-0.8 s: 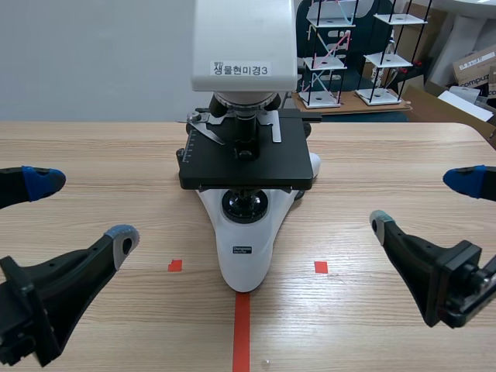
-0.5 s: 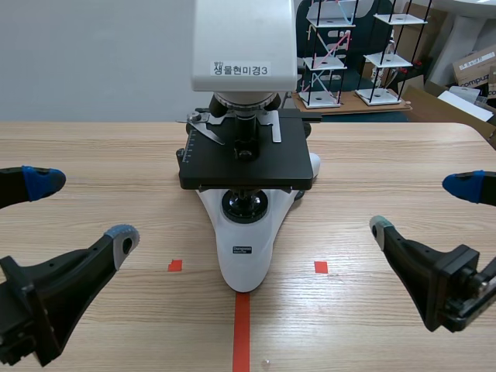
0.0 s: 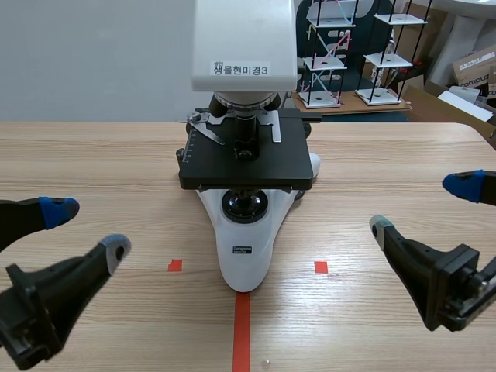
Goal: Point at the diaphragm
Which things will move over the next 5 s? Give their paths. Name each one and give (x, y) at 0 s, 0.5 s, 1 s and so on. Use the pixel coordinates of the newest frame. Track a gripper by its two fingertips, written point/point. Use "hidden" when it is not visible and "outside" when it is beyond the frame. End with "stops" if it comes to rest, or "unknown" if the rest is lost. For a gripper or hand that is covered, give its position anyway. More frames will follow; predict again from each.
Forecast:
robot's left gripper: (77, 213)/(117, 239) (118, 237)/(118, 237) (181, 253)/(181, 253) (205, 236)/(205, 236) (211, 230)/(211, 230) (219, 230)/(219, 230) stops

